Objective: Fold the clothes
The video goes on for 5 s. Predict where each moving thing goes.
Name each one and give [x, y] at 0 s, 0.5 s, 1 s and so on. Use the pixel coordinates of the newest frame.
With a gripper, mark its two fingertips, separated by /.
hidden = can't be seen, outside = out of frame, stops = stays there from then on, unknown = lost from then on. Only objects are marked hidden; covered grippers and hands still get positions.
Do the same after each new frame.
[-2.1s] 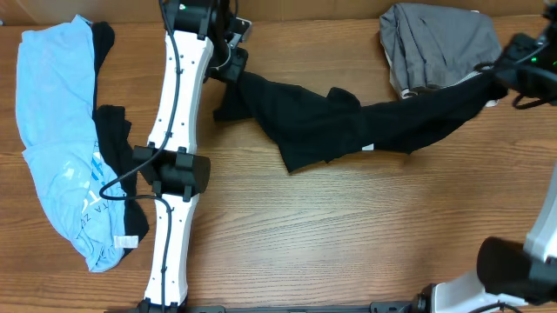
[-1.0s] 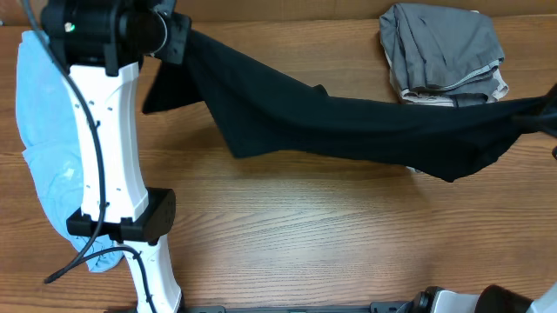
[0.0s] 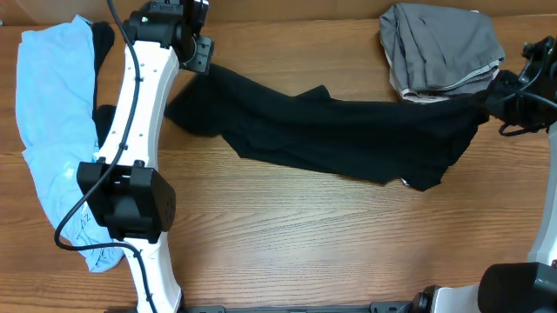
black t-shirt: [331, 130] [329, 132] [328, 133] [326, 134] [326, 134] [326, 134] [326, 134] [324, 136] [309, 135] [295, 132] [302, 119]
robot's left gripper: [171, 52]/[200, 59] [189, 73]/[232, 87] [238, 123]/[272, 144] [252, 138]/[274, 154] [252, 140]/[267, 151] [252, 130]/[268, 140] [257, 137]/[257, 137] [235, 111]/[235, 111] [215, 107]/[215, 108] [207, 105]/[207, 105] [207, 104]/[207, 104]
robot's right gripper: [488, 105]/[488, 105] [478, 100]/[480, 101] [476, 100]/[479, 101] [475, 99]/[480, 101] [475, 99]/[480, 101] [476, 98]/[480, 101] [476, 98]/[480, 101] [470, 106]/[474, 108] [443, 126]/[455, 133] [417, 145]/[434, 155] [413, 153]/[414, 154]

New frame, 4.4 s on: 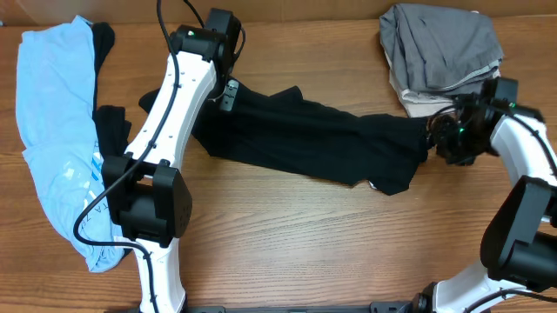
black t-shirt: [294, 135] [300, 121] [307, 108] [306, 113] [300, 130] [283, 100] [318, 13] [300, 30] [278, 71] [269, 97] [267, 129]
robot's left gripper: [207, 105]/[207, 105] [207, 105]/[207, 105] [189, 74]/[189, 74] [117, 24]/[118, 24] [43, 62]/[44, 62] outside outside [112, 29]/[112, 29] [129, 76]/[130, 76] [119, 133]/[119, 133] [138, 175]/[138, 175]
robot's right gripper: [421, 143]/[438, 152] [412, 151]/[416, 154] [438, 119]/[439, 119] [516, 71]/[516, 71] [544, 91]/[544, 91] outside outside outside [425, 60]/[425, 60] [440, 114]/[440, 114] [416, 197]/[416, 197]

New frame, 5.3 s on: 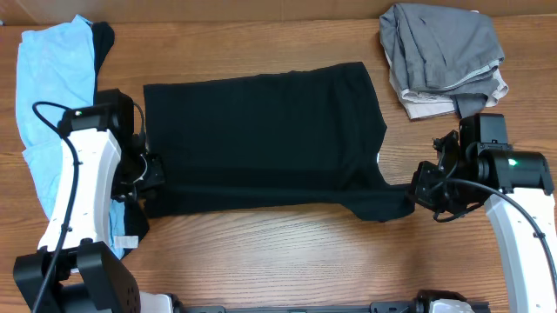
robot's left gripper: [152, 196]/[152, 196] [155, 174]/[156, 174] [151, 160]/[151, 160] [143, 167]/[164, 158] [121, 126]/[159, 114] [126, 79]/[162, 73] [139, 76]/[169, 74] [146, 87]/[168, 86] [155, 94]/[155, 94] [145, 90]/[145, 90] [145, 89]/[145, 89]
robot's right gripper: [411, 198]/[411, 198] [390, 150]/[390, 150] [376, 134]/[376, 134] [362, 131]/[381, 134] [376, 78]/[404, 78] [374, 65]/[403, 63] [361, 71]/[388, 67] [358, 65]/[383, 62] [357, 44]/[379, 41] [349, 57]/[368, 55] [343, 68]/[361, 67]

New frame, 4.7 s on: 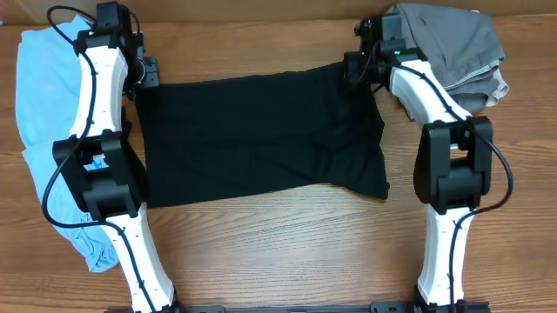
black t-shirt: [264, 135] [264, 135] [264, 135] [264, 135] [263, 138] [261, 143] [261, 143] [261, 143] [260, 142] [257, 133] [252, 115]
robot's left gripper: [145, 89]/[145, 89] [145, 89]/[145, 89] [145, 89]/[145, 89] [145, 89]/[145, 89] [145, 89]/[145, 89] [145, 89]/[145, 89] [144, 88]/[145, 88] [144, 88]/[145, 88] [144, 87]/[145, 87] [138, 67]/[138, 66] [132, 57]/[132, 57]
robot's right gripper: [345, 69]/[363, 68] [342, 70]/[359, 69] [351, 70]/[351, 70] [361, 49]/[361, 49] [357, 110]/[357, 110] [326, 140]/[339, 140] [334, 104]/[357, 104] [340, 101]/[359, 103] [344, 89]/[345, 90] [354, 38]/[354, 38] [364, 39]/[364, 39]

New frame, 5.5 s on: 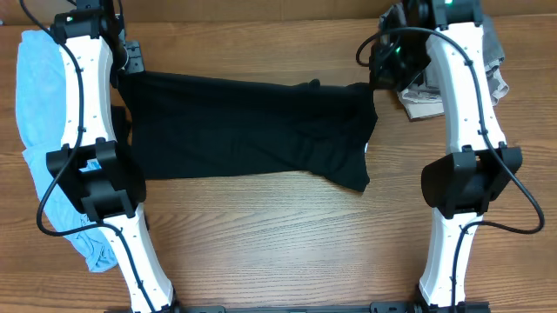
black t-shirt: [252, 129] [252, 139] [252, 139] [252, 139] [252, 139] [252, 139] [252, 139] [265, 140] [281, 141] [294, 142] [294, 142]
robot's left gripper: [126, 75]/[126, 75] [126, 103]/[127, 103] [103, 106]/[139, 103] [103, 89]/[143, 84] [67, 63]/[121, 57] [81, 58]/[131, 52] [100, 59]/[146, 54] [114, 71]/[158, 65] [130, 83]/[170, 77] [157, 135]/[188, 127] [167, 147]/[196, 143]
robot's right gripper: [374, 89]/[374, 89] [358, 139]/[358, 139] [350, 121]/[381, 122] [370, 106]/[406, 108] [348, 111]/[382, 114] [353, 126]/[354, 126] [346, 142]/[346, 142] [361, 153]/[361, 153] [378, 142]/[395, 151] [373, 139]/[395, 151] [372, 139]/[395, 151]

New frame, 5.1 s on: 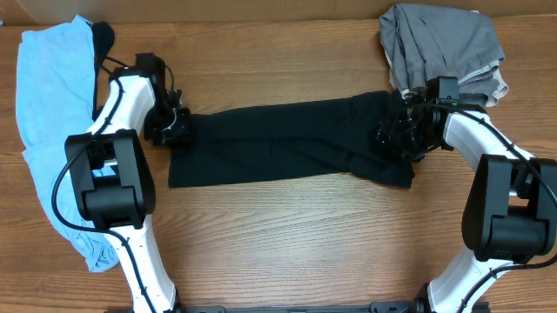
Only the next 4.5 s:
black t-shirt: [294, 142] [287, 143] [261, 135] [274, 137] [273, 137] [270, 137] [265, 136] [261, 135] [256, 134] [254, 134]
robot's left gripper: [179, 144]/[190, 142] [174, 139]/[175, 138] [170, 102]/[171, 102] [206, 98]/[207, 98] [203, 98]/[204, 98] [195, 100]/[196, 100] [152, 102]/[153, 102] stops
robot's right gripper: [372, 139]/[395, 151] [374, 143]/[394, 154] [374, 135]/[393, 146] [373, 135]/[394, 147] [370, 129]/[391, 140] [355, 141]/[377, 150] [348, 142]/[369, 151] [346, 140]/[365, 148] [344, 140]/[356, 145] [345, 143]/[350, 145]

